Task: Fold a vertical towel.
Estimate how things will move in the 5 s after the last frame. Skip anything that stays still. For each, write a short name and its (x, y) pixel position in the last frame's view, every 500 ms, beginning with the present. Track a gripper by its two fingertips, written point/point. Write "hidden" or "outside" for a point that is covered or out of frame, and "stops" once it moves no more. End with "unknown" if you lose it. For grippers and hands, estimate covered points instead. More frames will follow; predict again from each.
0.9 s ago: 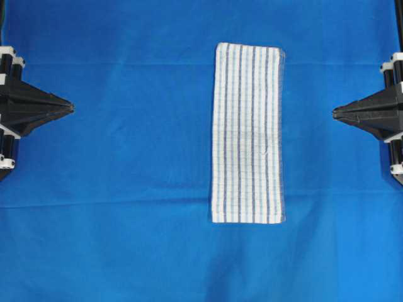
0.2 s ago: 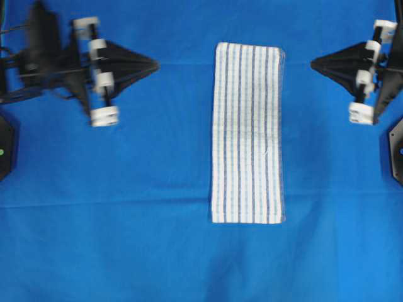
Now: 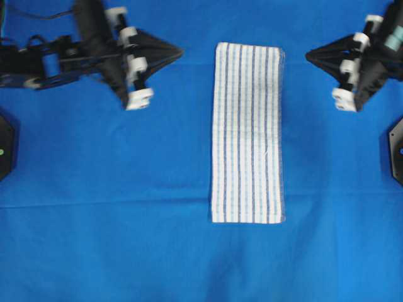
blue-striped white towel: (248, 133) (247, 134) (248, 132) (248, 130) (250, 118) (253, 104) (254, 105) (252, 129) (251, 138) stops
robot's left gripper: (180, 49)/(182, 56) (213, 27)/(228, 55) (220, 39)/(229, 57) (224, 49)/(226, 54) (222, 21)/(224, 26) (229, 12)/(231, 18) (225, 54)/(227, 61) (221, 127)/(221, 134) (219, 158)/(219, 165) (223, 161)/(222, 168) (223, 157)/(221, 180)
robot's right gripper: (303, 65)/(310, 50) (276, 66)/(294, 39) (270, 60)/(286, 39) (274, 55)/(282, 44) (277, 28)/(285, 17) (282, 10)/outside (296, 50)/(303, 35) (299, 127)/(302, 113) (291, 160)/(293, 146) (288, 163)/(291, 149) (286, 176)/(290, 142)

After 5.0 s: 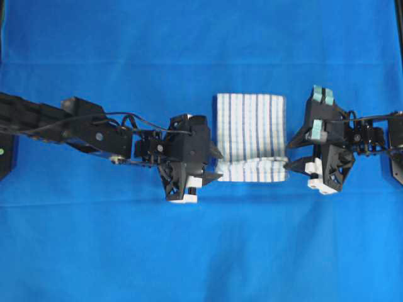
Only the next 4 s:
robot's left gripper: (223, 156)/(222, 180) (203, 156)/(199, 184) (155, 137)/(150, 169) (73, 124)/(66, 156) (47, 121)/(41, 150) stops
robot's right gripper: (286, 176)/(290, 142) (303, 169)/(303, 130) (342, 146)/(341, 100) (365, 138)/(364, 93) (362, 136)/(362, 94) (359, 138)/(359, 96) (357, 139)/(357, 98) stops

